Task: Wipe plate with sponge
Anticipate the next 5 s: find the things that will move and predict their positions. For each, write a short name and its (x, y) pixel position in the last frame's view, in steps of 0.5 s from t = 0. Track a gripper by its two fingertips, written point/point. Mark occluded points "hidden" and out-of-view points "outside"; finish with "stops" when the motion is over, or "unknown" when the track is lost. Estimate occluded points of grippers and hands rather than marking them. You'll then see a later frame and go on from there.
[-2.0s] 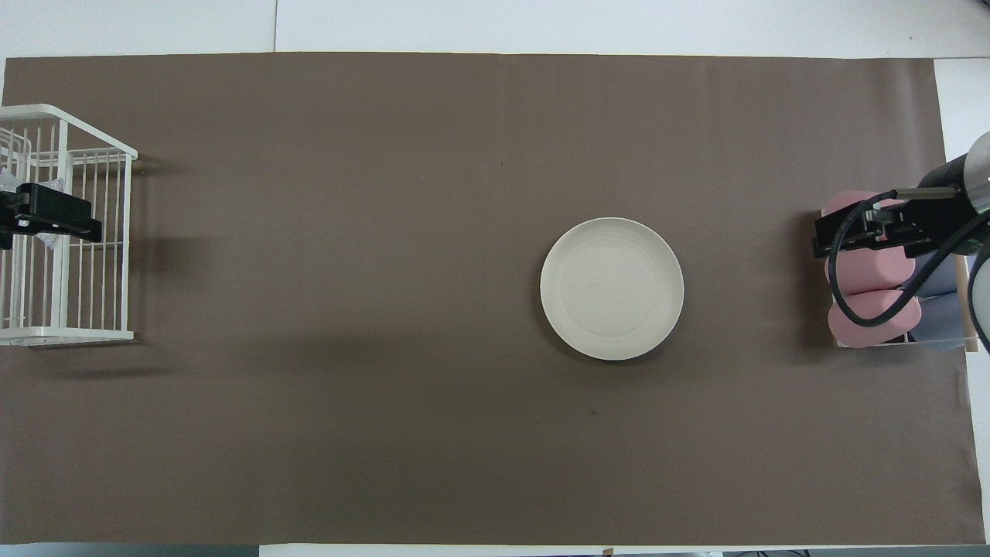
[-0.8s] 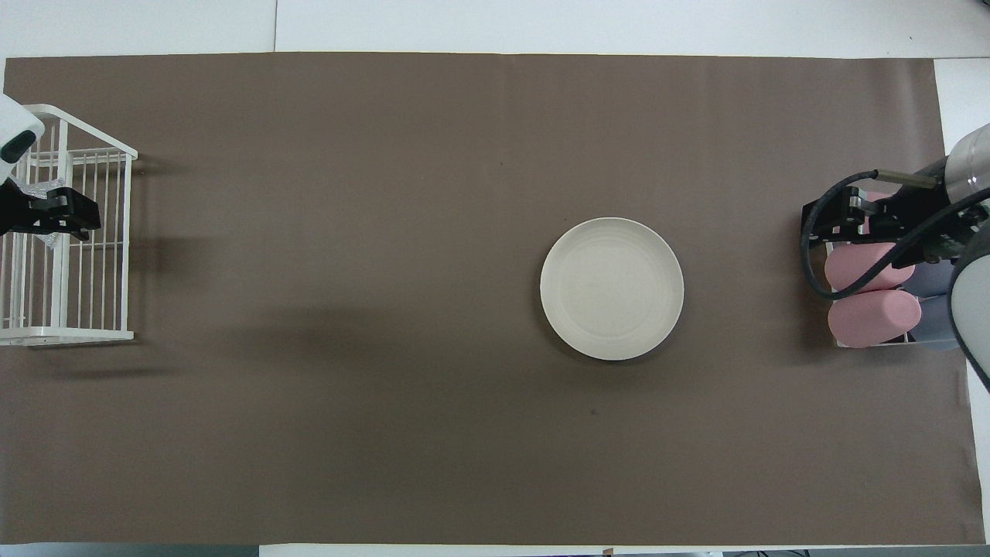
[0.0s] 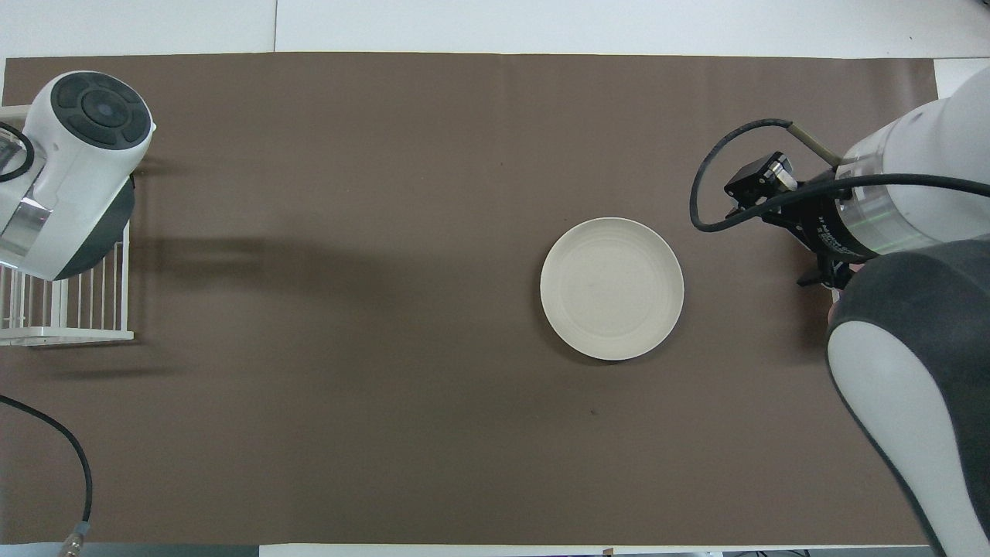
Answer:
silver mesh sponge: hidden hidden hidden hidden hidden (122, 244) (199, 254) (281, 273) (369, 278) (407, 288) (415, 292)
robot's left gripper: (88, 194)/(2, 195) (93, 200)/(14, 199) (53, 201)/(40, 201) (29, 188)/(24, 188) (30, 198)/(25, 199) (111, 218)/(107, 220) (158, 219)/(157, 222) (256, 254)/(256, 257) (343, 258)/(343, 261) (373, 269)/(374, 272) (383, 273)/(384, 276)
robot's right gripper: (799, 273)/(733, 214) (738, 296)/(693, 222) (690, 280)/(653, 204) (623, 252)/(594, 177) (564, 285)/(537, 208) (550, 299)/(524, 221) (544, 309)/(521, 230) (535, 333)/(512, 253) (537, 336)/(514, 255) (502, 348)/(480, 269) (466, 332)/(452, 249)

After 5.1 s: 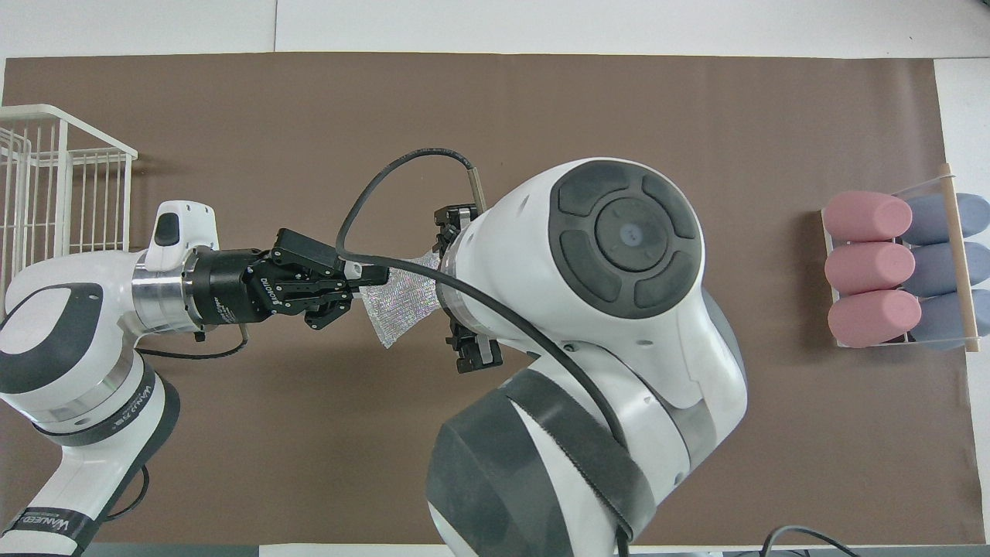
silver mesh sponge: (416, 292) (416, 292) (415, 293) (412, 296) (410, 300) (420, 298) (467, 295) (539, 297) (564, 296) (595, 292) (620, 288)
robot's left gripper: (383, 273)/(384, 276) (383, 273)/(384, 276) (383, 273)/(384, 276) (383, 273)/(384, 276) (385, 276)/(386, 279) (375, 262)/(386, 298) (346, 267)/(353, 316) (294, 265)/(291, 308) (267, 257)/(244, 294) (235, 255)/(198, 284) (200, 246)/(151, 270)
robot's right gripper: (457, 334)/(444, 252) (445, 334)/(434, 252) (440, 325)/(430, 244) (425, 319)/(418, 268) (422, 296)/(420, 285) (423, 297)/(422, 288) (503, 268)/(502, 260) (556, 283)/(554, 277) (573, 293)/(571, 287) (611, 286)/(609, 280) (629, 280)/(626, 275)

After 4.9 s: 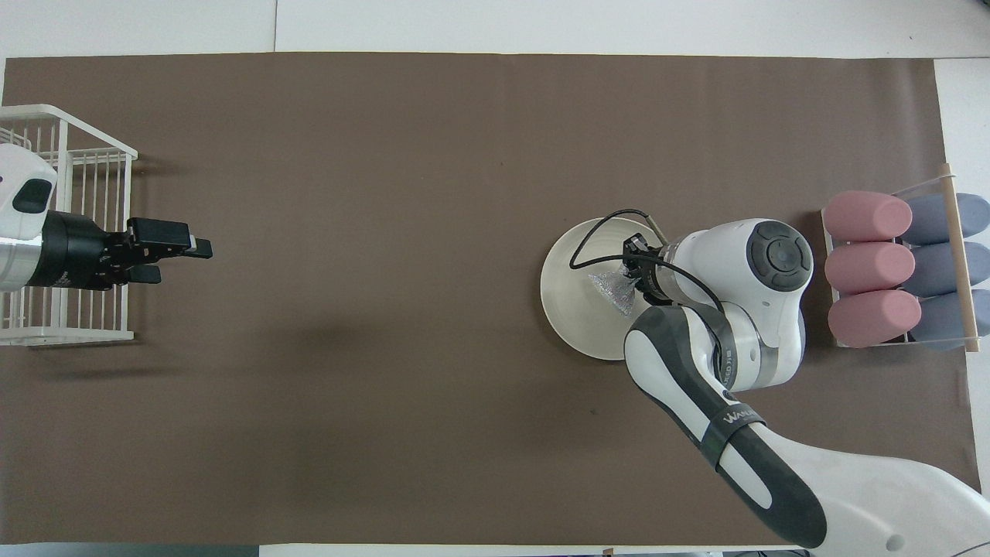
silver mesh sponge: (622, 288) (589, 300) (606, 294) (602, 296) (584, 302) (577, 305) (576, 311) (557, 349) (525, 340) stops
robot's left gripper: (204, 248)/(156, 272) (164, 233)/(106, 255) (109, 265)/(28, 278) (106, 251)/(18, 260) (116, 248)/(30, 257) (115, 249)/(29, 258) (148, 252)/(71, 271) (256, 246)/(215, 284) (382, 266)/(364, 314) (483, 313)/(456, 346) (511, 317)/(489, 342)
robot's right gripper: (630, 280)/(627, 275) (588, 299)/(585, 294) (614, 287)/(611, 282) (634, 281)/(630, 276) (590, 300)/(587, 295) (581, 291)/(578, 285) (588, 303)/(585, 296) (576, 341)/(573, 333) (542, 334)/(540, 325) stops

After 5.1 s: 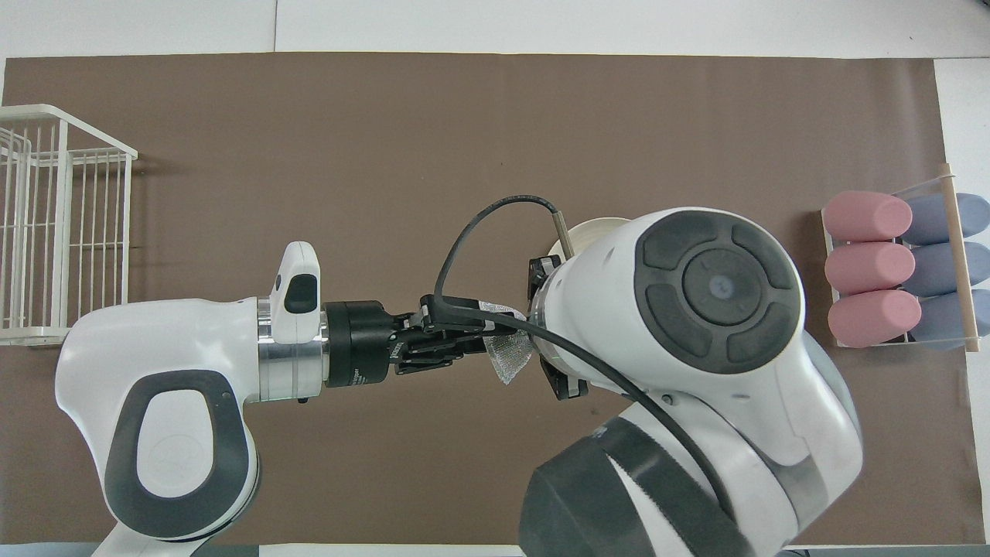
silver mesh sponge: (521, 339) (518, 336) (502, 327) (422, 313) (302, 311) (208, 308) (95, 296) (9, 285) hidden hidden hidden
robot's left gripper: (512, 318)/(492, 339) (504, 324)/(502, 325) (500, 320)/(498, 322) (406, 291)/(404, 293) (281, 296)/(279, 297) (202, 299)/(200, 300) (78, 277)/(74, 278) outside outside outside (2, 211)/outside
robot's right gripper: (539, 334)/(537, 325) (538, 334)/(537, 326) (549, 355)/(536, 302) (695, 327)/(636, 267) (822, 270)/(746, 246) (874, 249)/(795, 250) (889, 235)/(808, 240) (912, 246)/(830, 249) (922, 239)/(840, 244) (930, 237)/(848, 242) (930, 236)/(848, 241)

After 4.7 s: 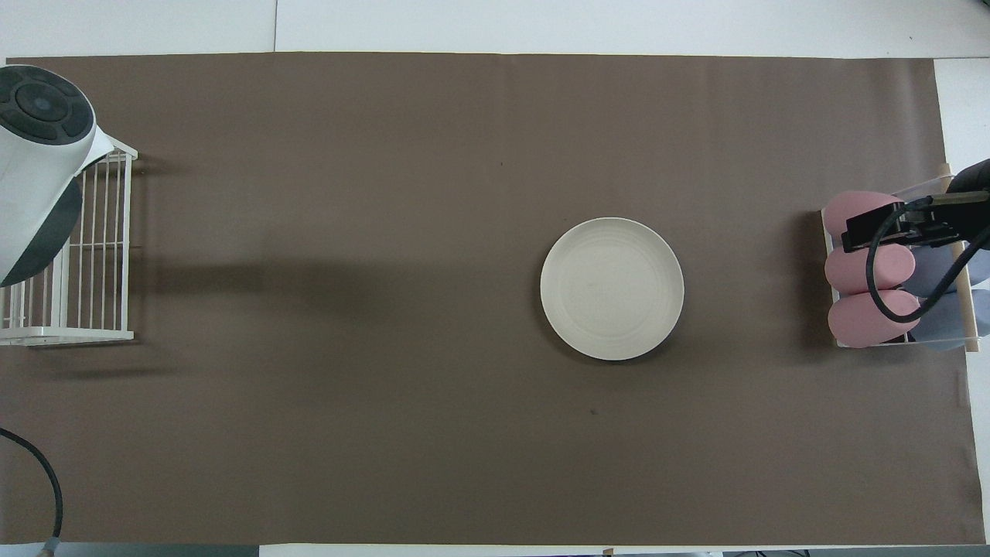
robot's left gripper: outside (16, 213)/(11, 212) (33, 211)/(29, 210) (47, 209)/(17, 206) (76, 208)/outside (95, 204)/(8, 205) (106, 194)/(23, 214) (103, 242)/(20, 271) (122, 251)/(40, 277) (112, 245)/(23, 265) (118, 248)/(32, 261)
robot's right gripper: (931, 236)/(849, 242) (929, 236)/(847, 242) (928, 236)/(846, 242) (925, 236)/(843, 242) (923, 236)/(842, 241) (912, 234)/(829, 241) stops

